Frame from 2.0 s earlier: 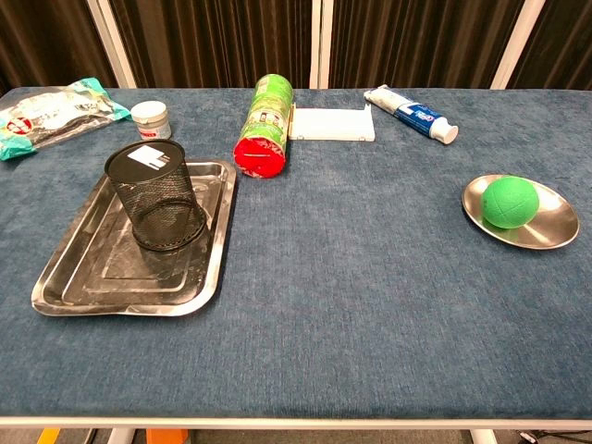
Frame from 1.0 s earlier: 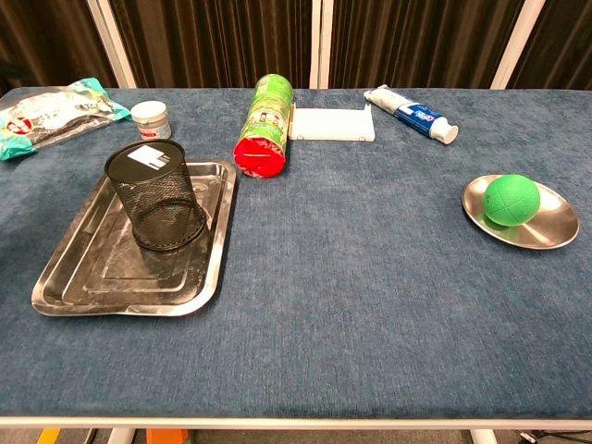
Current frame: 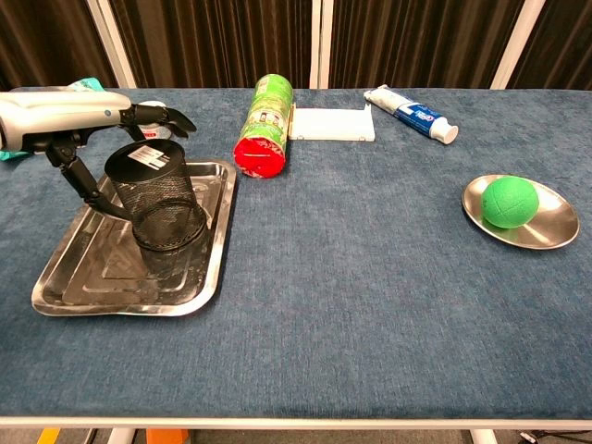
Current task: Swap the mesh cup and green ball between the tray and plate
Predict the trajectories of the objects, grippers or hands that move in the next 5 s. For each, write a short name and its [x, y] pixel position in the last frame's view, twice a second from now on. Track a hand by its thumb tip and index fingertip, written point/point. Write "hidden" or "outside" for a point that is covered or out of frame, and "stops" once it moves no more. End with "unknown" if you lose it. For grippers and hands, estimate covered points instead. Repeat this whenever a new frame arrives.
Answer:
black mesh cup: [155, 193] [161, 182] [261, 148] [337, 160] [340, 178] [351, 183] stops
left robot hand: [132, 218]/[195, 130] [146, 201]/[194, 143] [250, 168]/[298, 104] [325, 179]/[374, 130] [316, 184]/[366, 134] [259, 158]/[313, 89] [162, 125]/[211, 39] outside outside outside outside
right robot hand: outside outside outside outside outside outside outside [559, 214]/[509, 112] [516, 234]/[469, 150] [509, 235]/[476, 182] [493, 230]/[478, 196]

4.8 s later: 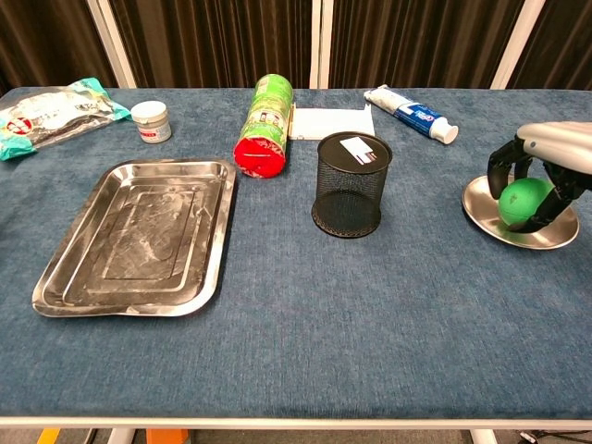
black mesh cup: [351, 184] [351, 184] [351, 184] [351, 184] [351, 184] [351, 184] [351, 184] [351, 184] [352, 177] [433, 152] [522, 169]
green ball: [527, 203] [485, 202] [425, 222] [377, 256] [357, 267] [352, 267] stops
right robot hand: [510, 228]/[495, 197] [469, 232]/[452, 195] [411, 257]/[390, 217] [364, 293]/[342, 256] [353, 304]/[321, 264] [366, 283]/[324, 224] [370, 236]/[318, 152] [361, 196]/[301, 95] [356, 199]/[312, 128] [437, 176]/[407, 117] [527, 191]/[497, 133]

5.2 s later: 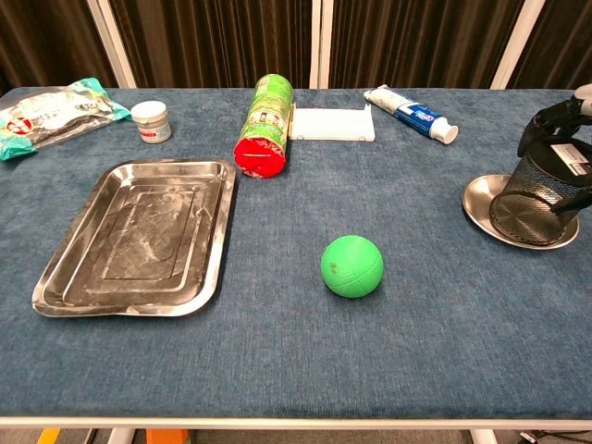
black mesh cup: [546, 191] [525, 182] stops
green ball: [352, 266] [352, 266] [352, 266] [352, 266] [352, 266] [352, 266] [349, 268] [328, 255] [237, 194] [169, 197] [165, 201]
left robot hand: outside outside outside [203, 286]/[279, 174] [299, 317]/[380, 224] [320, 321]/[394, 244] [344, 305]/[387, 267] [334, 290]/[365, 255] [242, 225]/[270, 189] [175, 223]/[203, 184] [105, 211]/[138, 142]
right robot hand: [551, 209]/[520, 154] [546, 186]/[519, 95] [561, 166]/[551, 51] outside outside outside outside outside outside outside outside

